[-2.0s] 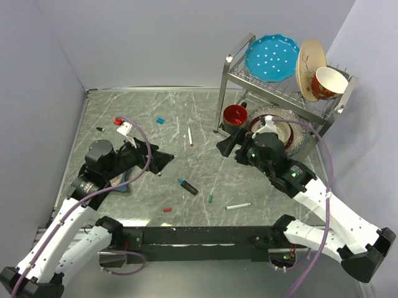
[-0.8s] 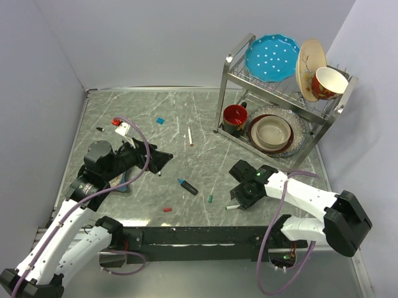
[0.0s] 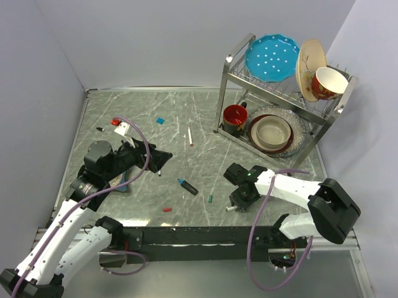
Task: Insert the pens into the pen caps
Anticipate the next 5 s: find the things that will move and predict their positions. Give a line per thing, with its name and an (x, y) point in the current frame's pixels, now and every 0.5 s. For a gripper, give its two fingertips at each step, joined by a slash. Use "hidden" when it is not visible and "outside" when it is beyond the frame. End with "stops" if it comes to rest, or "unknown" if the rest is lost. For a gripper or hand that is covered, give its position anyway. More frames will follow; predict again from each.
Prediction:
white pen with green tip: (238, 207) (234, 193) (222, 180) (208, 178) (189, 175) (185, 176) (185, 176) (193, 172) (224, 164) (250, 161) (256, 163)
robot's left gripper: (155, 145)/(171, 153) (155, 148)/(171, 153) (158, 154)/(173, 156) (167, 160)/(178, 160) (181, 163)/(190, 164) (189, 165)/(190, 165) (191, 168)/(192, 168) (185, 163)/(196, 164) (183, 165)/(196, 166) (205, 185)/(217, 189) (208, 190)/(216, 192)
robot's right gripper: (234, 205)/(237, 209) (232, 194)/(233, 196) (222, 184)/(223, 184) (206, 181)/(208, 181) (187, 179)/(189, 178) (181, 182)/(185, 180) (183, 187)/(185, 186) (184, 184)/(185, 184) (222, 170)/(224, 170) (243, 172)/(244, 172) (250, 174)/(251, 174)

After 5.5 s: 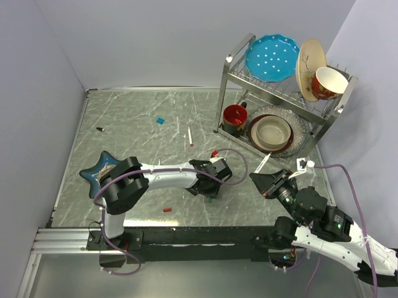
white pen with green tip: (261, 165) (261, 165) (263, 166) (264, 166) (255, 166) (209, 176) (193, 179) (192, 179) (192, 180) (194, 180) (195, 176)
green pen cap: (210, 199) (210, 199) (210, 199) (209, 199) (208, 187) (198, 156) (192, 159) (191, 159) (191, 161) (192, 163) (193, 164)
robot's left gripper: (207, 194)/(214, 196) (208, 195)/(213, 197) (208, 196)/(213, 197) (210, 197)/(211, 197) (209, 187)/(210, 187) (199, 151)/(199, 151) (192, 153)/(192, 153) (191, 154)/(191, 154) (192, 155)/(192, 155) (192, 158)/(192, 158) (193, 160)/(193, 160)
robot's right gripper: (251, 173)/(252, 174) (251, 174)/(252, 174) (254, 175)/(255, 175) (254, 176)/(255, 176) (247, 176)/(248, 176) (206, 187)/(207, 187) (190, 192)/(191, 192) (190, 193)/(191, 192) (189, 194)/(190, 193) (191, 192)/(192, 191) (193, 190)/(194, 189)

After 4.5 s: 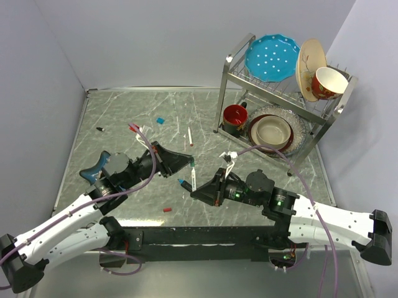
white pen with green tip: (194, 180) (194, 176) (193, 172) (191, 181) (188, 185) (186, 188) (183, 183) (183, 175) (187, 171) (186, 171) (184, 168)
green pen cap: (192, 163) (193, 163) (192, 158) (189, 165) (186, 169) (183, 174) (177, 169) (178, 162) (185, 158) (182, 158) (178, 155)
robot's left gripper: (193, 158)/(193, 158) (192, 160)/(193, 161) (187, 163)/(192, 170) (187, 158)/(192, 168) (188, 157)/(192, 165) (188, 168)/(188, 168) (180, 164)/(180, 164) (182, 157)/(182, 157) (189, 152)/(189, 153) (187, 154)/(187, 154) (183, 152)/(183, 152)
robot's right gripper: (191, 192)/(192, 191) (193, 190)/(194, 189) (191, 187)/(191, 186) (189, 196)/(189, 194) (188, 199)/(188, 197) (187, 200)/(187, 198) (187, 191)/(187, 190) (184, 184)/(184, 182) (187, 179)/(188, 177) (187, 180)/(187, 178) (186, 175)/(186, 173)

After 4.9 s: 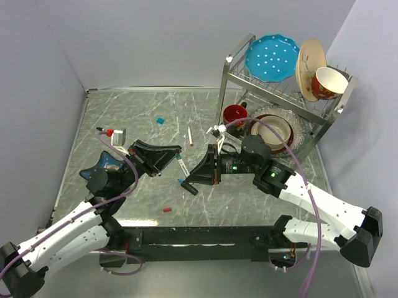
white pen with green tip: (184, 168) (183, 165) (192, 168) (204, 174) (210, 182) (217, 183) (224, 181) stops
green pen cap: (178, 156) (178, 152) (190, 152) (203, 160) (208, 169) (213, 171) (221, 170) stops
robot's left gripper: (183, 152)/(183, 152) (181, 149)/(181, 149) (193, 142)/(194, 142) (206, 155)/(206, 155) (210, 168)/(211, 167) (206, 168)/(210, 167) (193, 149)/(201, 146) (186, 127)/(193, 125) (184, 132)/(190, 130) (184, 131)/(188, 130) (182, 133)/(184, 132)
robot's right gripper: (186, 175)/(186, 174) (183, 174)/(183, 173) (202, 158)/(204, 154) (222, 174)/(230, 165) (227, 174)/(237, 167) (231, 173)/(240, 167) (233, 172)/(243, 167) (230, 171)/(242, 168) stops

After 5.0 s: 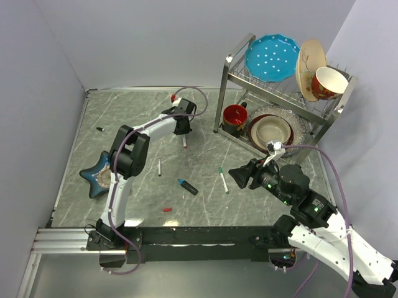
white pen with red end: (184, 139) (179, 154) (180, 164) (185, 166) (187, 164) (202, 165) (227, 164) (239, 164) (242, 165) (244, 165) (239, 167)
red pen cap: (167, 210) (167, 210) (167, 210) (167, 210) (167, 210) (167, 210) (167, 210) hidden hidden hidden (188, 165)
robot's left gripper: (182, 132)/(184, 132) (177, 148)/(179, 148) (179, 155)/(180, 155) (185, 156)/(186, 156) (187, 154)/(187, 153) (171, 154)/(181, 155) (172, 175)/(177, 183) (170, 202)/(171, 211) (170, 206)/(171, 213) (170, 208)/(170, 209) (180, 188)/(180, 188)
robot's right gripper: (229, 170)/(240, 167) (220, 174)/(230, 171) (202, 174)/(212, 173) (187, 172)/(194, 172) (182, 171)/(182, 171) (195, 172)/(195, 172) (221, 169)/(222, 169) (231, 170)/(232, 170) (233, 170)/(234, 170) stops

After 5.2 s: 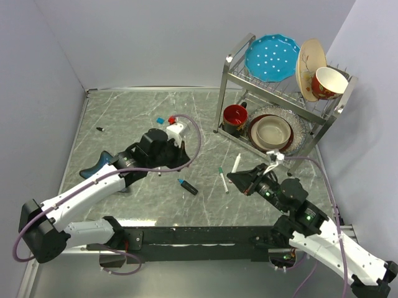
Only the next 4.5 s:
white pen with red end: (234, 168) (212, 181) (202, 183) (197, 182) (195, 180) (194, 176) (193, 174) (191, 180) (188, 180) (185, 180)
red pen cap: (188, 165) (198, 161) (196, 157) (194, 157) (194, 163) (192, 161) (191, 159) (188, 165) (185, 164) (181, 163)
robot's left gripper: (190, 161)/(191, 161) (201, 156)/(201, 156) (191, 146)/(191, 146) (194, 151)/(194, 151) (194, 155)/(194, 155) (192, 162)/(192, 162) (185, 163)/(193, 168) (181, 153)/(189, 158) (186, 162)/(189, 164) (182, 164)/(188, 170)
robot's right gripper: (228, 174)/(229, 173) (206, 189)/(207, 188) (196, 193)/(196, 192) (193, 189)/(194, 188) (192, 187)/(193, 186) (191, 188)/(192, 187) (189, 183)/(190, 182) (188, 190)/(189, 188) (185, 190)/(185, 189) (182, 189)/(183, 188)

